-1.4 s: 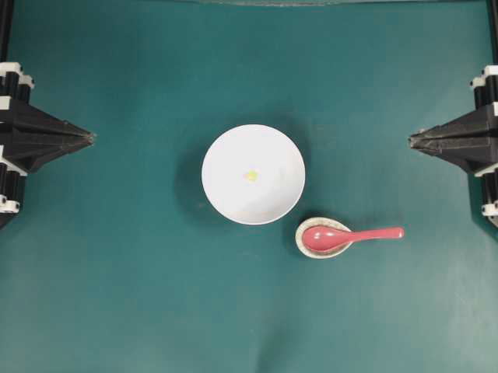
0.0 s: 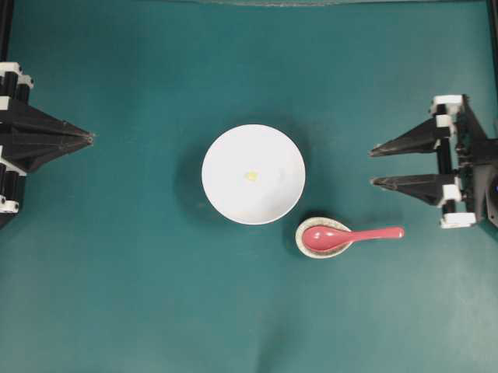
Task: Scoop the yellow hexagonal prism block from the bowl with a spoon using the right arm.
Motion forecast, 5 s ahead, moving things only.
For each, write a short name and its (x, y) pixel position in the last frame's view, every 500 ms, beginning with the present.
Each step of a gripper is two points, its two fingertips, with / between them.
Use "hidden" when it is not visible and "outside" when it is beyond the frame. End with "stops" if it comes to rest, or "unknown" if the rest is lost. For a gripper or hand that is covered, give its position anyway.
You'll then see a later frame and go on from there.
red spoon: (349, 236) (349, 236) (349, 236) (349, 236) (349, 236) (349, 236) (347, 236) (345, 241) (329, 209) (315, 171) (301, 167)
robot's right gripper: (380, 193)/(376, 142) (374, 223)/(366, 178) (365, 246)/(360, 203) (366, 251)/(363, 210) (367, 254)/(363, 217) (367, 254)/(363, 217) (364, 250)/(361, 220) (362, 251)/(359, 224) (347, 224)/(345, 195) (328, 177)/(331, 150) (304, 175)/(307, 149)

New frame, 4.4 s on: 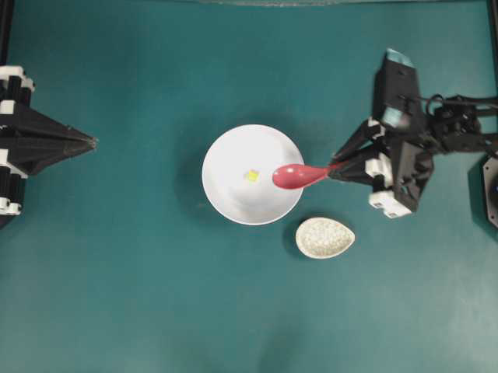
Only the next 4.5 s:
red spoon: (317, 172) (303, 168) (295, 166) (287, 170) (264, 168) (253, 165) (249, 162) (246, 160) (253, 152) (268, 141)
yellow hexagonal block: (251, 176) (251, 176) (251, 176) (250, 175) (228, 170) (216, 167) (213, 164) (213, 162) (226, 154) (244, 141)
robot's right gripper: (332, 182)/(334, 155) (308, 175)/(311, 149) (298, 174)/(303, 149) (290, 177)/(294, 153) (266, 176)/(271, 152) (257, 172)/(262, 147) (253, 167)/(258, 142) (250, 166)/(255, 140) (252, 164)/(256, 136) (295, 156)/(297, 124)

